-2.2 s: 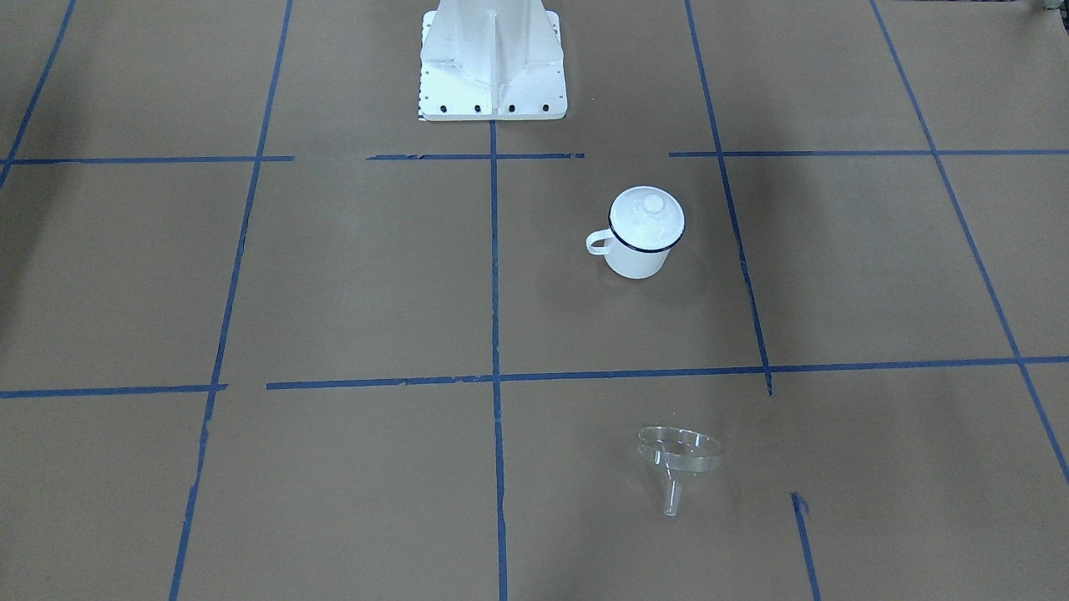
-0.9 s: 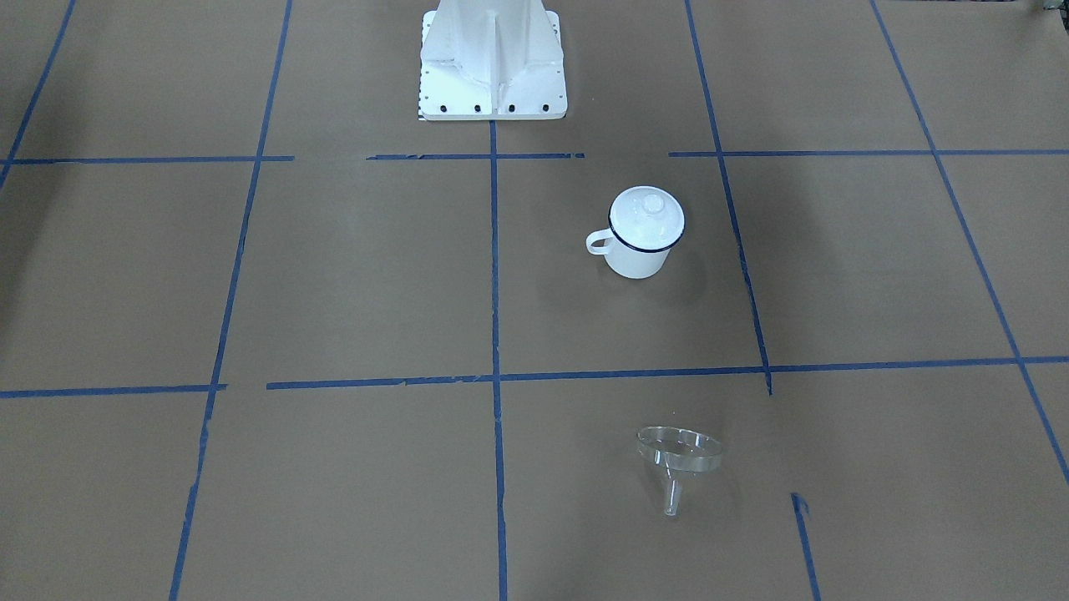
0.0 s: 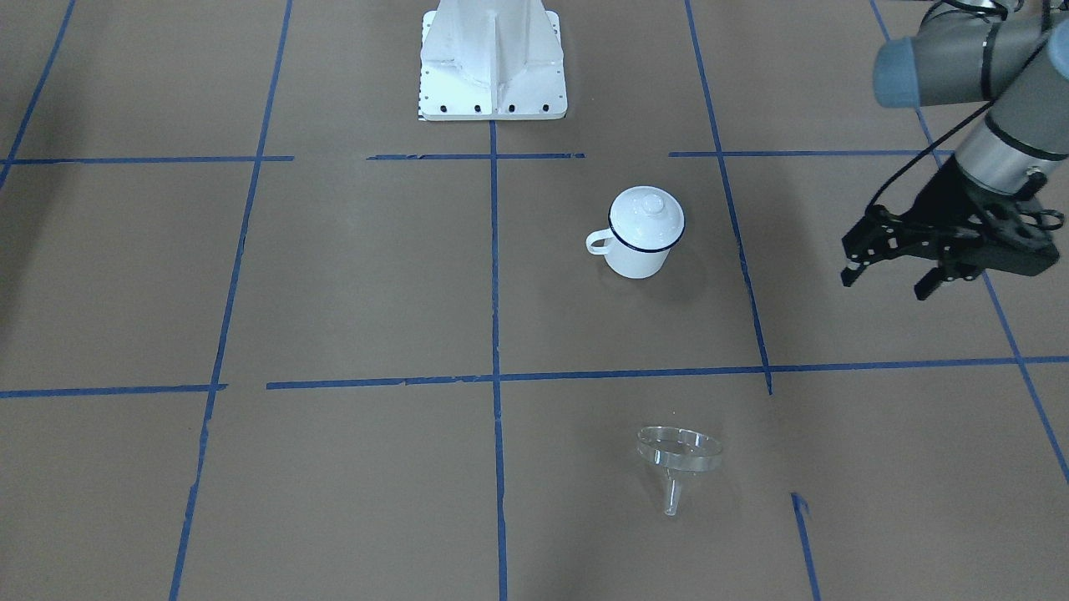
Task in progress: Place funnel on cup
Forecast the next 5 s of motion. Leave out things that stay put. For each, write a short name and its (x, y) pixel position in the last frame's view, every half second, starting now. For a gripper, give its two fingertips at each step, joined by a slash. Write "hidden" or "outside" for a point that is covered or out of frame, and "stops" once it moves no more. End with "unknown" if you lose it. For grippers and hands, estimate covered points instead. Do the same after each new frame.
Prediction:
white round lid with knob: (646, 215) (646, 215) (646, 215) (647, 215) (649, 216) (652, 217) (666, 214) (690, 209) (715, 204) stops
robot's left gripper: (917, 297)/(848, 284) (757, 253)/(696, 247) (683, 206)/(625, 207) (675, 201)/(619, 205) (677, 202)/(625, 207) (665, 208)/(638, 210) (687, 195)/(664, 198) (740, 156)/(715, 157) (744, 176)/(722, 175) (731, 207)/(711, 206) (728, 207)/(706, 206)

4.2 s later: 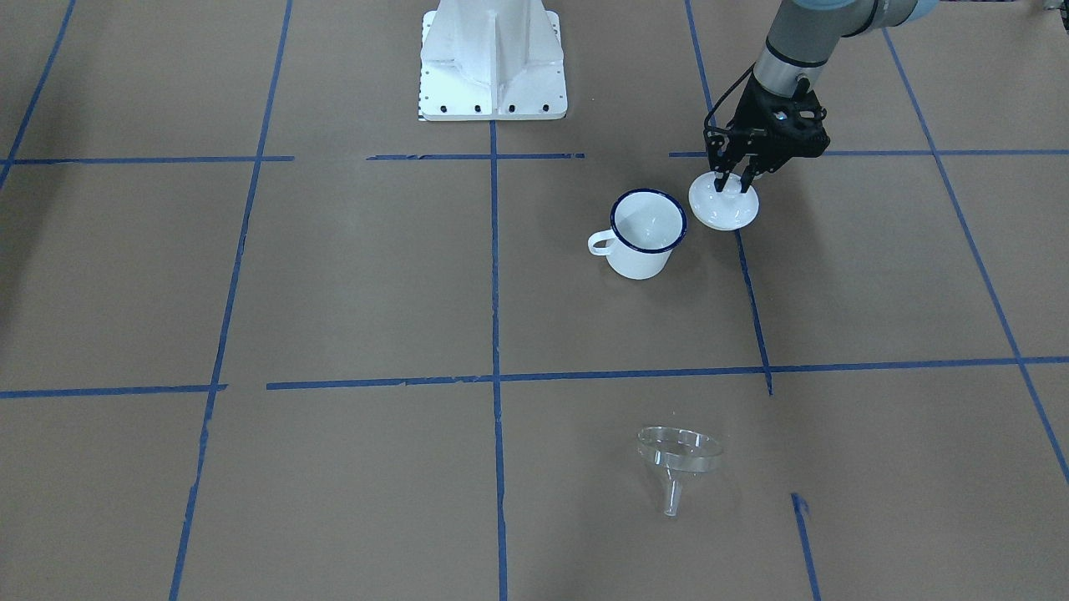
clear plastic funnel: (676, 459) (676, 459) (676, 459) (676, 459) (676, 459) (676, 459) (676, 459) (681, 465) (686, 470) (679, 415) (668, 331)
robot's left gripper: (739, 192)/(718, 191) (729, 208)/(710, 207) (734, 207)/(701, 205) (755, 197)/(700, 192) (738, 229)/(690, 232) (703, 337)/(688, 363) (694, 429)/(689, 464) (687, 448)/(681, 482) (687, 479)/(686, 481) (681, 466)/(680, 467) (664, 296)/(663, 296)

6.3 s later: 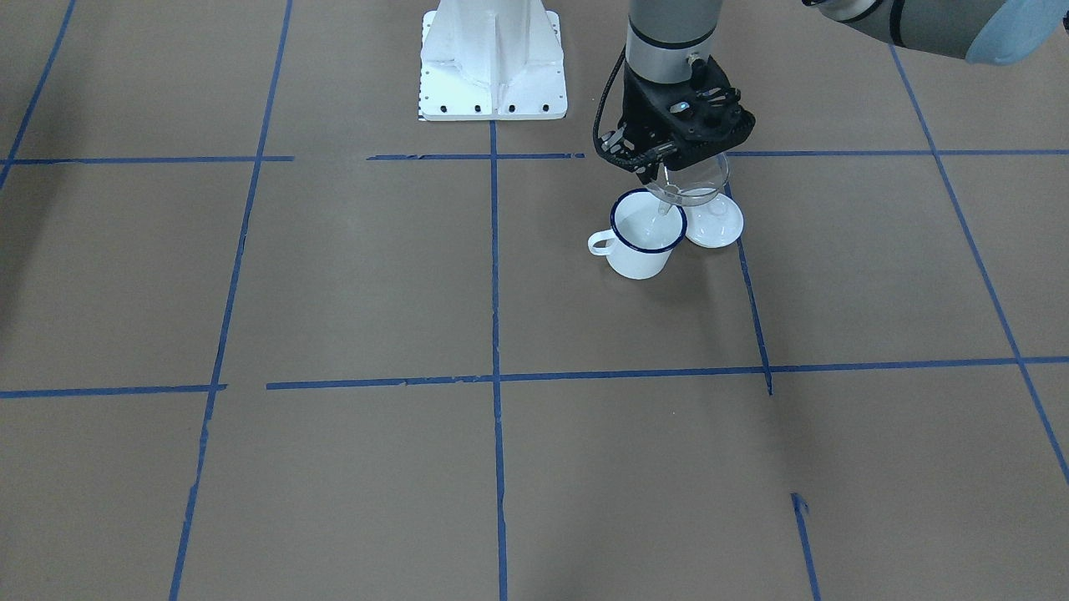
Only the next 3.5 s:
clear plastic funnel: (687, 179) (667, 207) (653, 225) (652, 220) stops
robot's left gripper: (627, 197)/(625, 197) (624, 220)/(622, 221) (623, 224)/(621, 225) (625, 218)/(612, 222) (703, 206)/(637, 210) (922, 231)/(840, 217) outside outside

